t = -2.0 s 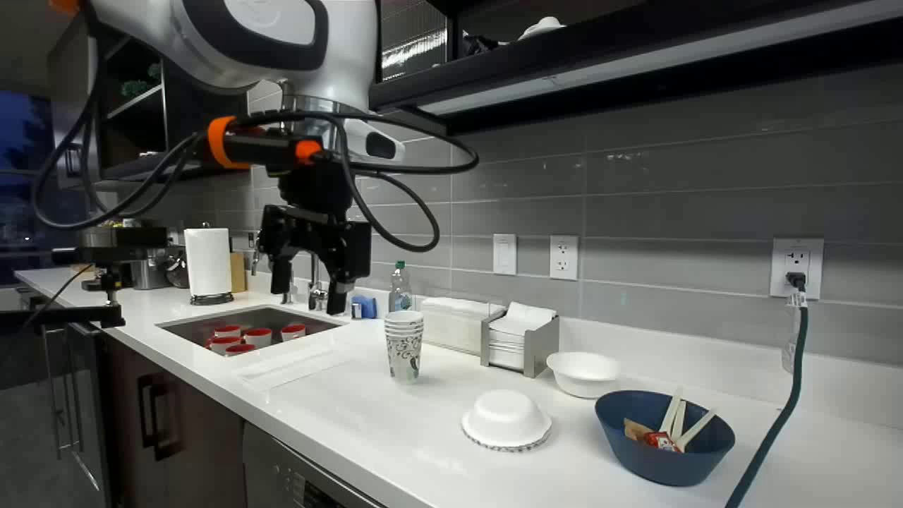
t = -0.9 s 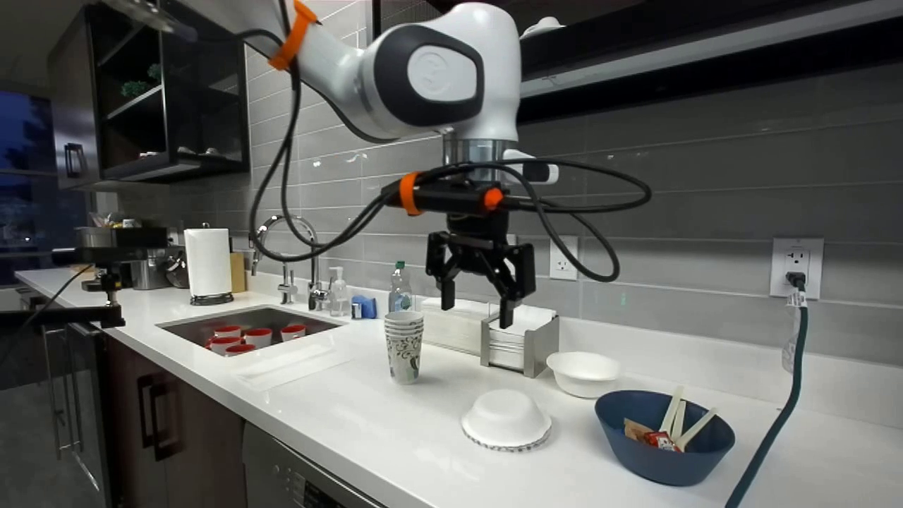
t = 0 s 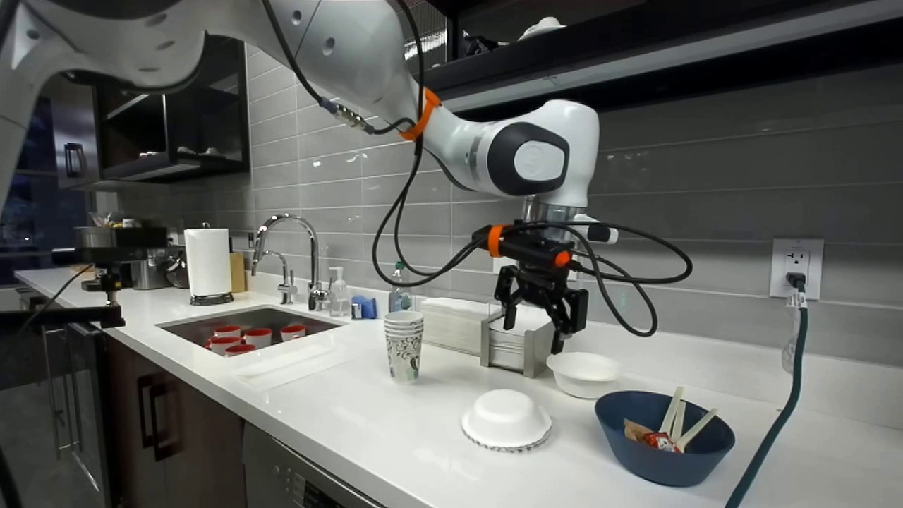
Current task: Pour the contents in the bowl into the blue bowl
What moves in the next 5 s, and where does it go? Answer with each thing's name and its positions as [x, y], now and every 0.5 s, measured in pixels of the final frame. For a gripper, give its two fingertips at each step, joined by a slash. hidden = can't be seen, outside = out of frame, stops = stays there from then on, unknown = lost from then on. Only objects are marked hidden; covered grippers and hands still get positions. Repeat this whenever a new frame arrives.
white bowl: [583, 374] [583, 374] [583, 374] [583, 374] [583, 374] [568, 369] [572, 354] [607, 333] [653, 332] [680, 350] [683, 361]
yellow packet: hidden hidden hidden hidden hidden hidden hidden [614, 336] hidden hidden [656, 398]
gripper: [555, 353]/[511, 331] [554, 352]/[511, 330] [565, 355]/[532, 331] [582, 378]/[556, 352] [584, 394]/[568, 376] [585, 383]/[582, 380] [596, 367]/[594, 366] [635, 350]/[632, 349] [690, 314]/[687, 313] [736, 341]/[732, 341] [702, 332]/[699, 334]

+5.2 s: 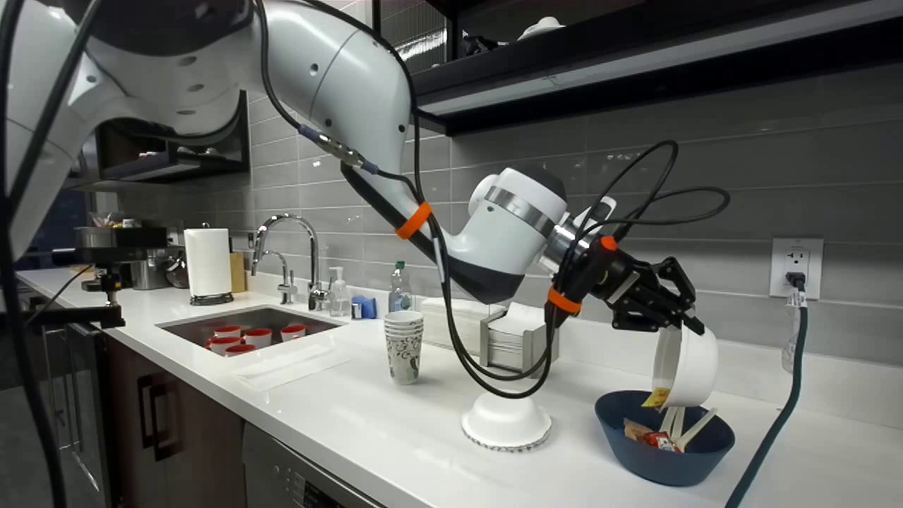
white bowl: [684, 365] [675, 371] [656, 353] [581, 343] [490, 341] [454, 333] [446, 325] [457, 333] [460, 335] [443, 325] [458, 350]
yellow packet: [656, 398] [639, 430] stops
gripper: [701, 329]/[698, 331] [682, 324]/[680, 327] [716, 313]/[712, 315] [603, 329]/[600, 329] [506, 337]/[504, 336] [480, 362]/[478, 360] [459, 340]/[457, 338] [480, 352]/[478, 351] [488, 352]/[486, 350] [469, 335]/[467, 334] [493, 361]/[491, 360]

